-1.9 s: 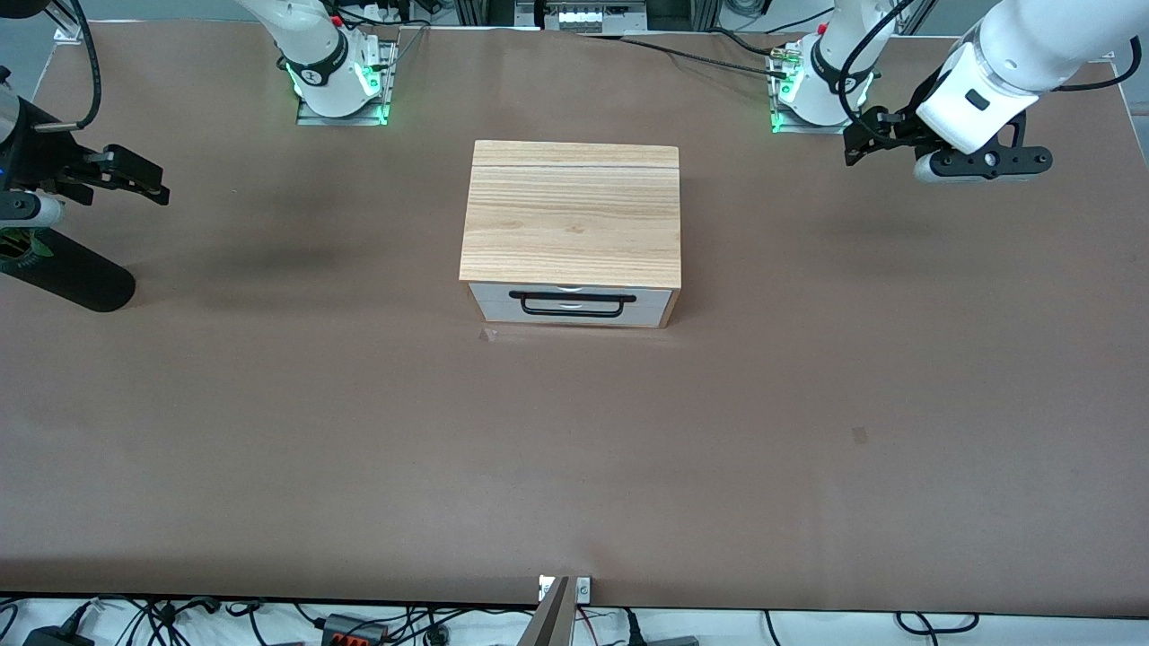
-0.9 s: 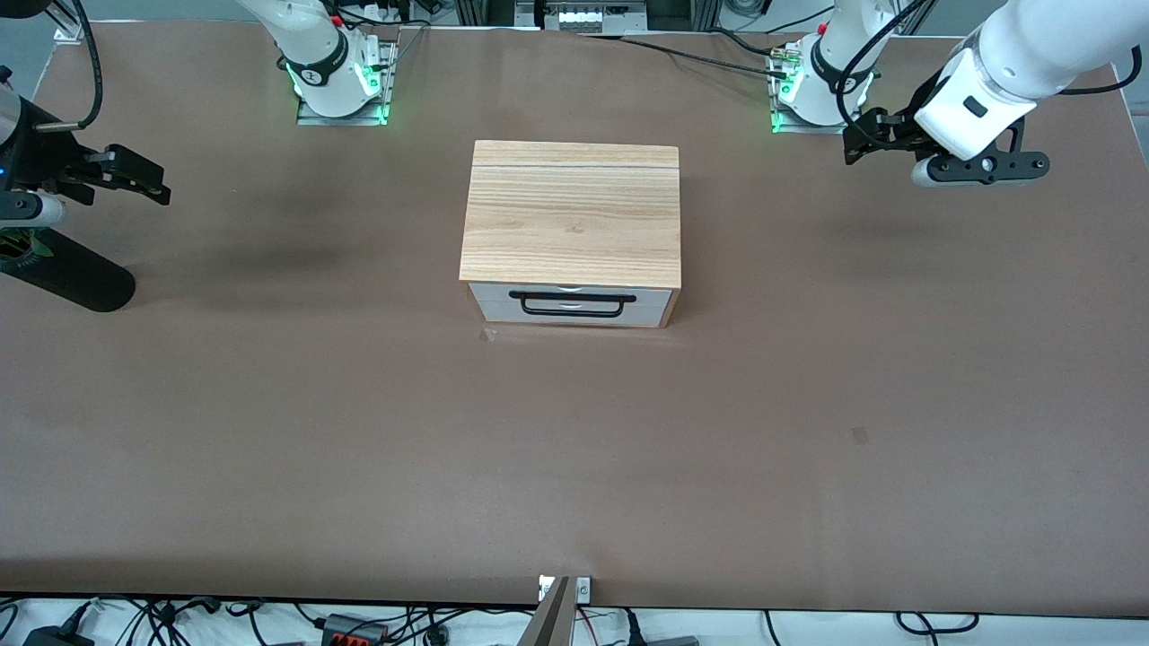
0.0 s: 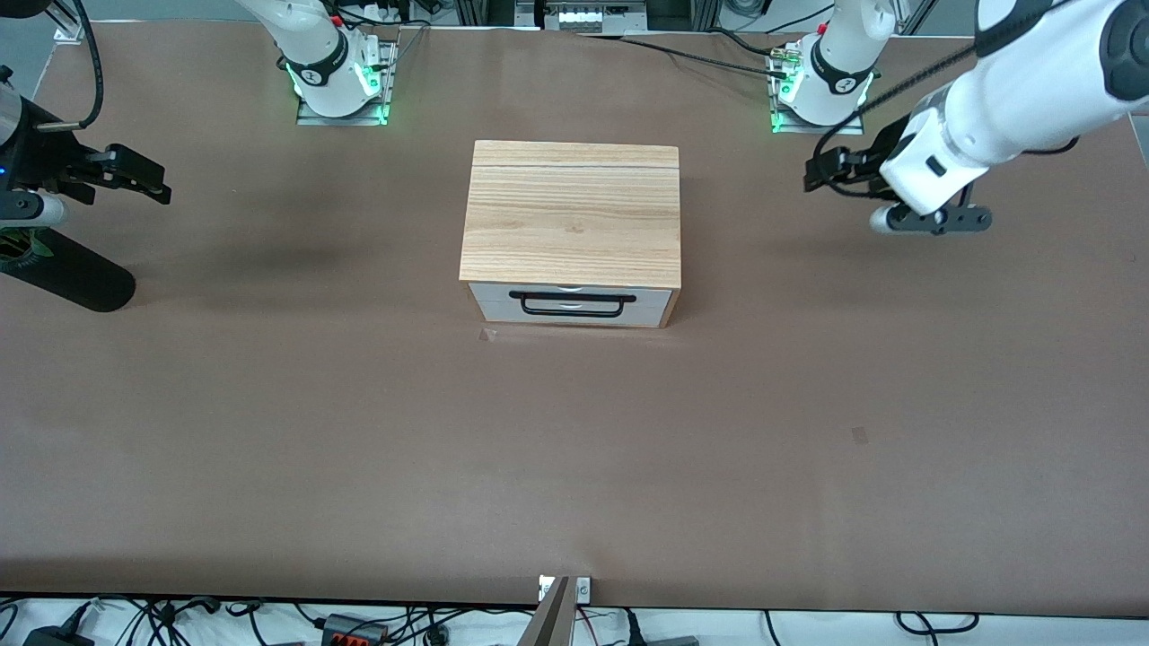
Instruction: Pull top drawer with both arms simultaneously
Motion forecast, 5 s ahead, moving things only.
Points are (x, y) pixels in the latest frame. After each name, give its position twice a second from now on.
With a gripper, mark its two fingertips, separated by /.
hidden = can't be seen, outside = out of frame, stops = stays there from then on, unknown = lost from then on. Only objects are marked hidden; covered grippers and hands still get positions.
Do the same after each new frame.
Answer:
robot's left gripper: (808, 185)/(867, 186) (759, 232)/(808, 240) (715, 253)/(751, 268) (691, 287)/(706, 303) (668, 303)/(672, 318) (634, 306)/(635, 321) (625, 307)/(628, 322) (607, 303)/(609, 314) (603, 307)/(605, 313) stops
robot's right gripper: (95, 198)/(164, 198) (141, 211)/(209, 206) (295, 237)/(342, 224) (401, 278)/(424, 271) (468, 307)/(474, 295) (505, 316)/(505, 298) (525, 316)/(527, 302) (533, 311)/(534, 300) stops

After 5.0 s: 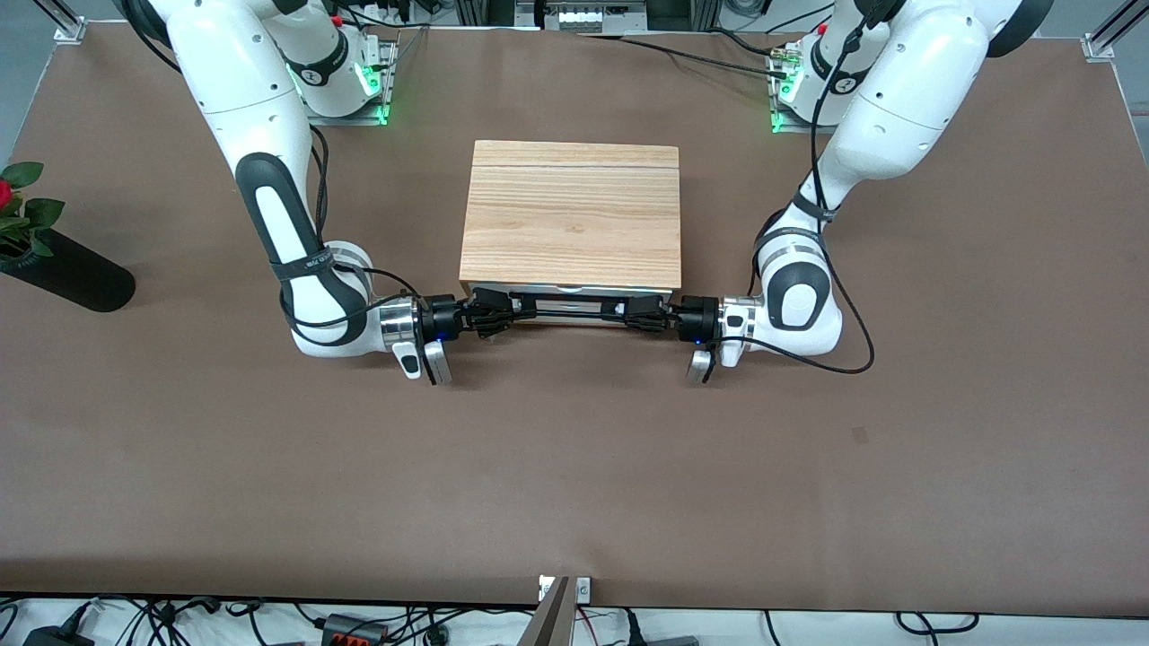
white-fronted wooden drawer with black handle: (569, 296) (569, 298) (569, 303) (568, 313) stops
robot's left gripper: (601, 311)/(602, 314) (601, 312)/(602, 316) (601, 319)/(601, 322) (599, 340)/(599, 343) (598, 353)/(598, 356) (597, 358)/(598, 361) (604, 360)/(606, 368) (610, 365)/(613, 375) (646, 378)/(654, 391) (668, 372)/(681, 389) (719, 341)/(745, 369)
robot's right gripper: (535, 310)/(535, 305) (534, 311)/(535, 306) (534, 318)/(534, 313) (531, 338)/(531, 334) (529, 351)/(529, 346) (529, 356)/(529, 352) (512, 375)/(514, 359) (497, 384)/(503, 362) (434, 365)/(460, 346) (313, 329)/(366, 308) (203, 253)/(272, 236)

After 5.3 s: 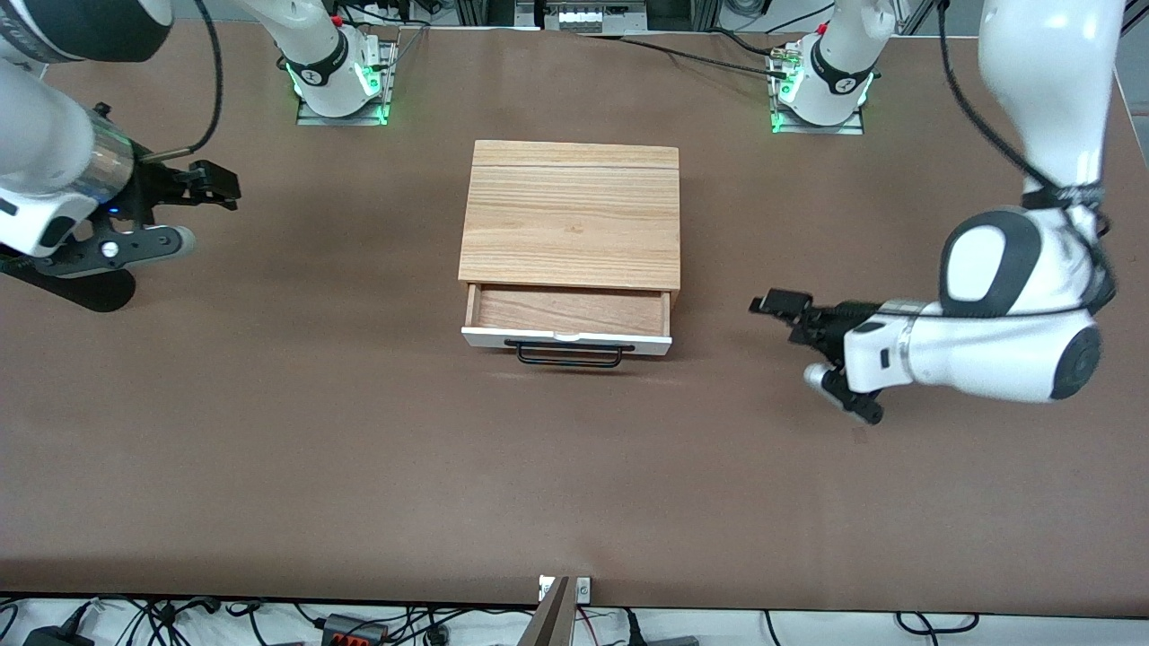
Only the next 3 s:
robot's left gripper: (753, 305)/(789, 333) (854, 226)/(907, 255) (906, 207)/(972, 228) (901, 201)/(970, 219) (889, 180)/(957, 192) (867, 185)/(932, 176) (868, 183)/(933, 177)
robot's right gripper: (154, 217)/(229, 203) (136, 228)/(210, 218) (102, 221)/(174, 217) (73, 215)/(146, 217) (80, 211)/(152, 216) (97, 212)/(165, 215) (95, 212)/(163, 215)

